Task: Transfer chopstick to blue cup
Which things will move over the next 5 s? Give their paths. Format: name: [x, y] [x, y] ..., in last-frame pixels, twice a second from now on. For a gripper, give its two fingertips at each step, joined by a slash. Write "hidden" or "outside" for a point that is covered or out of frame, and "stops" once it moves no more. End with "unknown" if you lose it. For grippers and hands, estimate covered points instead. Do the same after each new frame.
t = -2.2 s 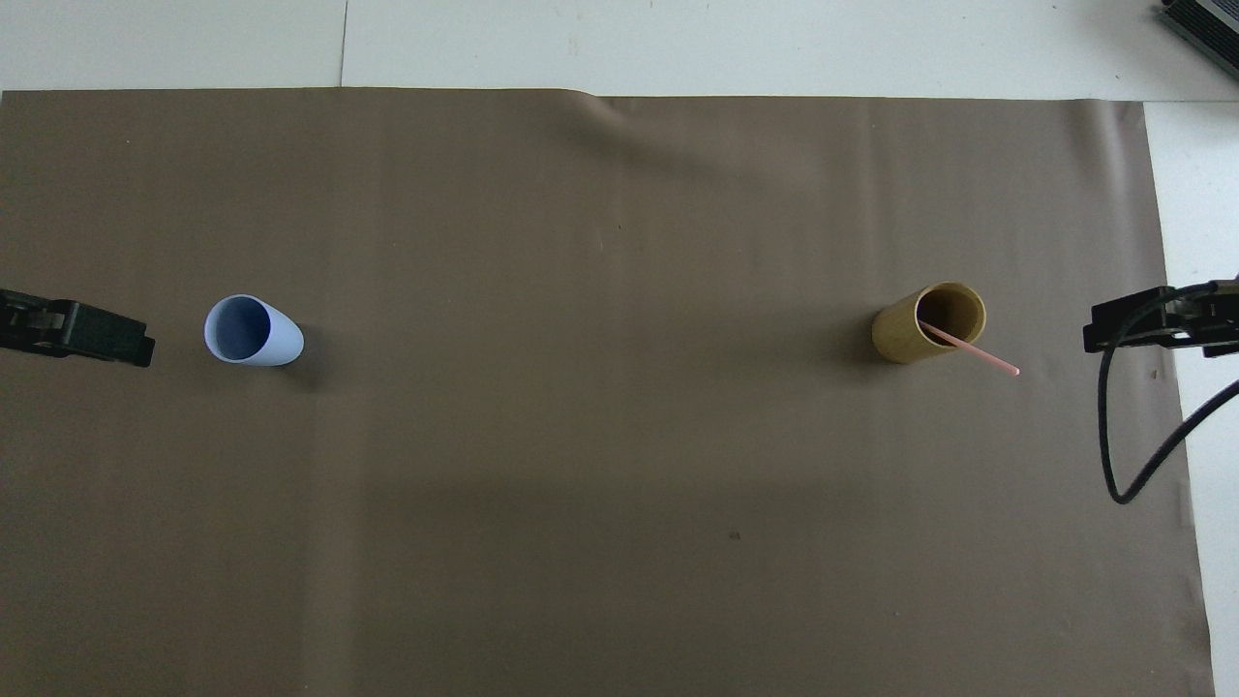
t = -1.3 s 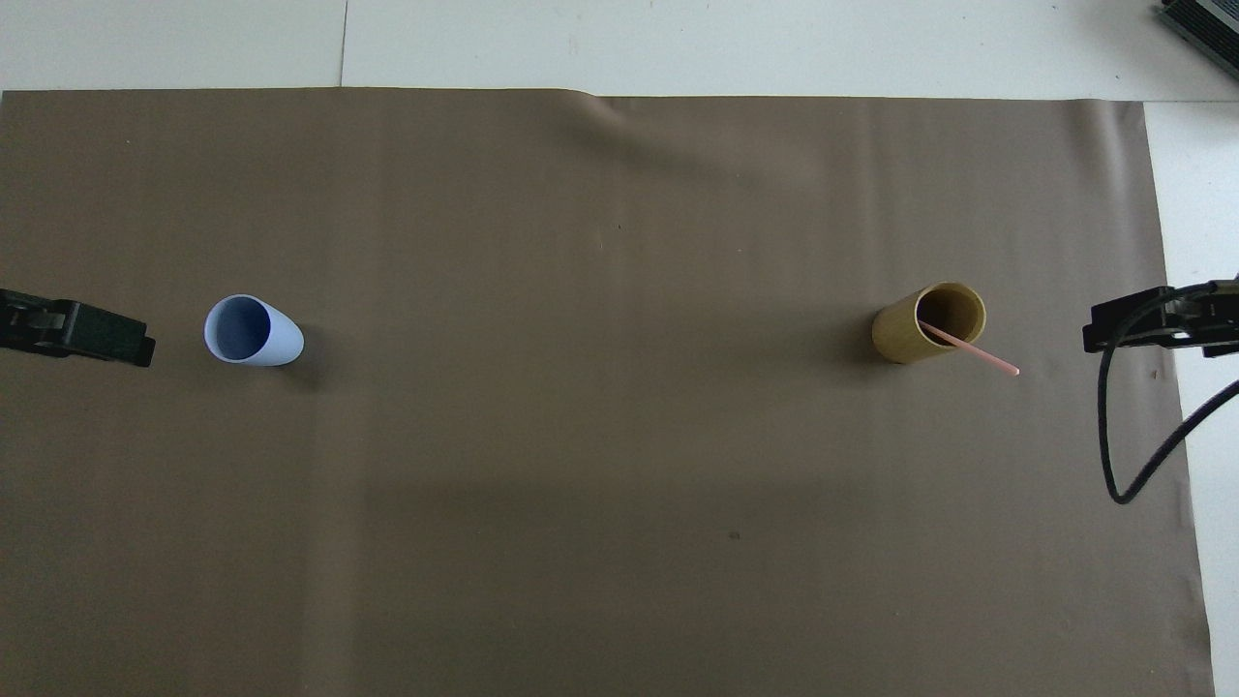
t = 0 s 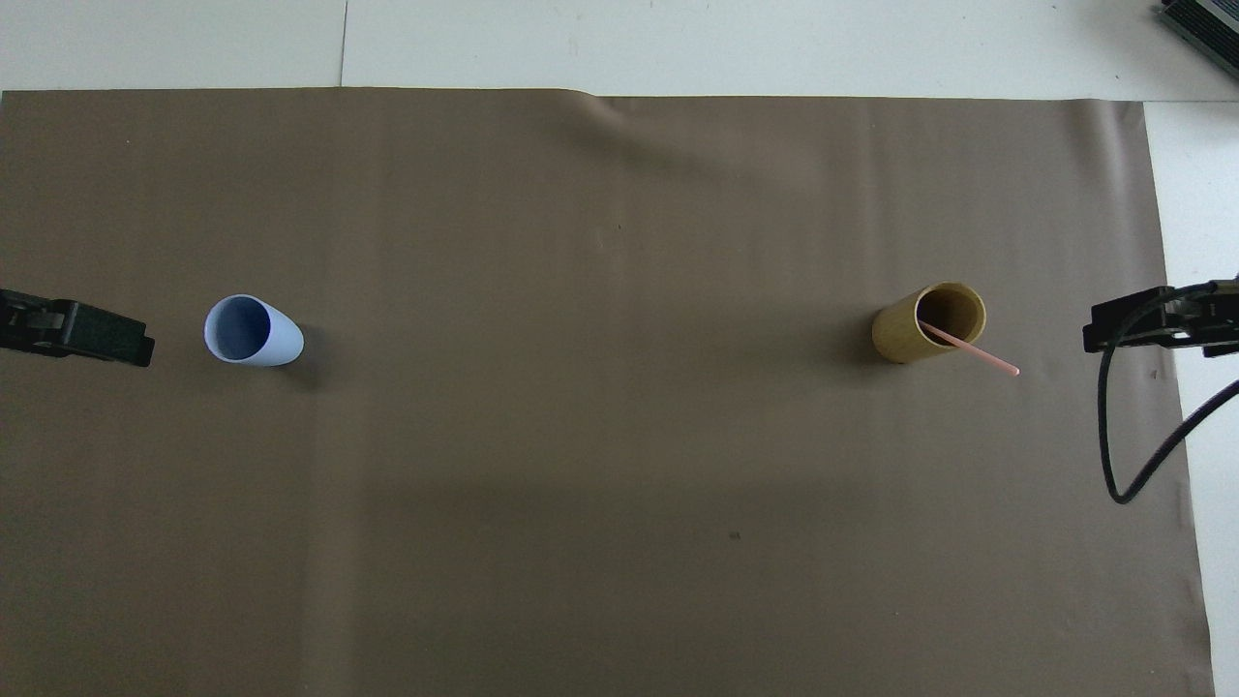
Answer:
blue cup: [254, 331] [254, 331] [254, 331] [254, 331] [254, 331] [254, 331] [254, 331] [254, 331] [254, 331] [256, 332] [297, 339]
robot's left gripper: [137, 349]/[23, 337] [137, 349]/[23, 337] [137, 349]/[23, 337] [138, 347]/[24, 335] [141, 305]/[37, 300] [186, 326]/[98, 321] [217, 321]/[137, 317] [226, 313]/[150, 309] [234, 319]/[178, 317] [228, 332]/[213, 332] [241, 333]/[237, 333]
robot's right gripper: [1206, 342]/[1094, 337] [1206, 342]/[1094, 337] [1206, 342]/[1094, 337] [1206, 342]/[1094, 337] [1202, 342]/[1091, 338] [1111, 336]/[1014, 336] [1045, 344]/[962, 355] [1048, 342]/[964, 353] [1048, 342]/[964, 353] [1044, 349]/[962, 359] [1016, 368]/[977, 373]

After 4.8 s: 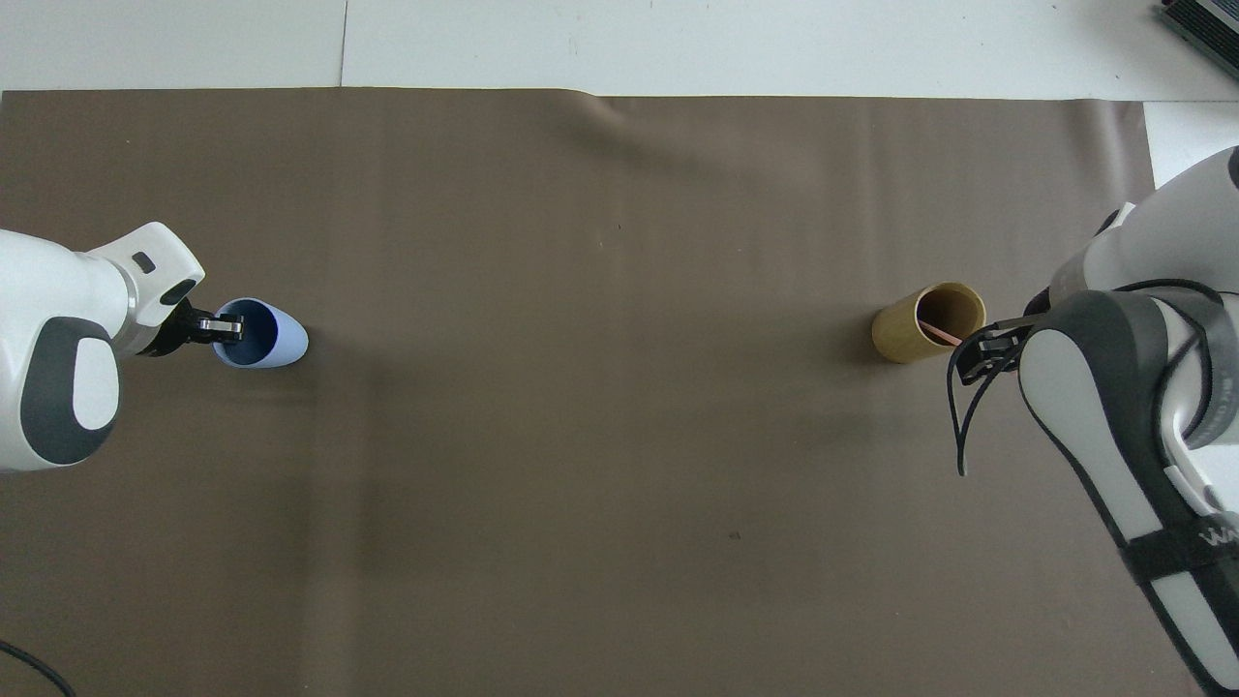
blue cup: [259, 333] [362, 348] [500, 379] [614, 391] [641, 409] [648, 420] stops
pink chopstick: [958, 343] [958, 337] [962, 338] [991, 342] [1030, 353] [1038, 366] [1035, 366] [984, 374] [863, 412] [768, 435] [678, 448]
robot's left gripper: [228, 331]/[224, 331] [323, 341]/[319, 341] [474, 379]/[470, 379] [580, 385]/[576, 385] [604, 405]/[600, 404] [628, 410]/[610, 409] [647, 388]/[573, 386] [529, 325]/[446, 320] [314, 305]/[215, 295] [163, 320]/[54, 305] [155, 325]/[43, 309]
robot's right gripper: [1029, 364]/[968, 372] [999, 371]/[992, 372] [1003, 373]/[996, 373] [1040, 375]/[1032, 376] [1098, 401]/[1090, 402] [1107, 414]/[1098, 415] [1103, 414]/[1094, 415] [1056, 423]/[1047, 425] [921, 467]/[912, 468] [775, 495]/[766, 495] [697, 507]/[688, 506]

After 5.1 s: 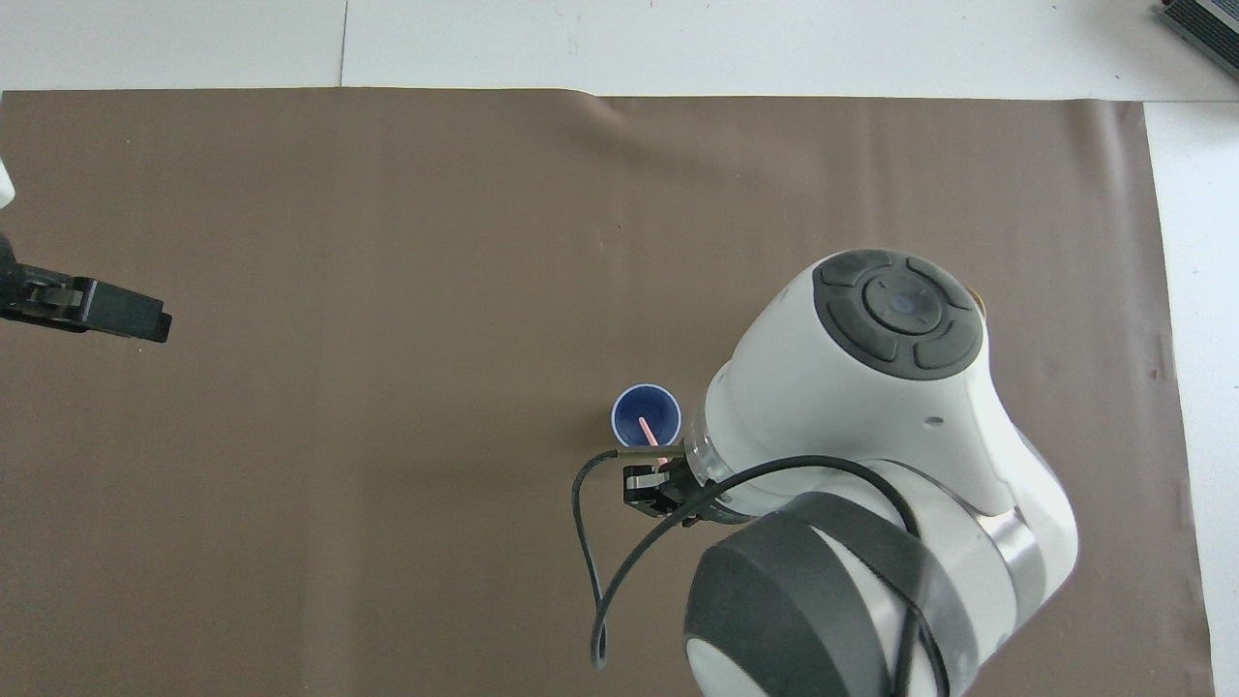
robot's right gripper: [692, 506]/[683, 506] [689, 498]/[681, 498] [679, 495]/[669, 494] [706, 493]/[644, 487] [820, 430]/[722, 421] [971, 349]/[862, 342] [1110, 321]/[991, 297] [1210, 338]/[1094, 303] [1226, 352]/[1110, 335] [1233, 354]/[1117, 337] [1211, 326]/[1097, 311]

